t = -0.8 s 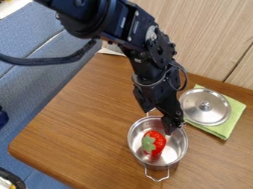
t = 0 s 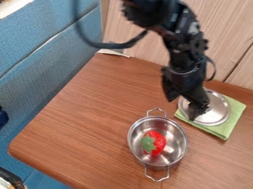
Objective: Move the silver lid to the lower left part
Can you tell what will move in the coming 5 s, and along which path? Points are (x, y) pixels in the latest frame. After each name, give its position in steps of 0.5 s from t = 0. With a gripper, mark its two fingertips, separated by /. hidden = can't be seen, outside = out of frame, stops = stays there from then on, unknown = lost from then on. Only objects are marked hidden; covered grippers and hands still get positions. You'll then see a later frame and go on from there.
silver lid: (204, 107) (204, 107) (204, 107) (204, 108) (204, 110) (180, 98) (156, 85) (107, 104) (74, 123) (85, 143) (89, 145)
black robot gripper: (170, 101)/(192, 120) (180, 102)/(199, 119) (189, 103)/(206, 118) (194, 106)/(208, 116) (197, 109)/(206, 114) (172, 97)/(180, 103) (146, 85)/(154, 92) (100, 105)/(108, 110) (67, 126)/(76, 131) (78, 144)/(89, 150) (78, 141)/(100, 150)

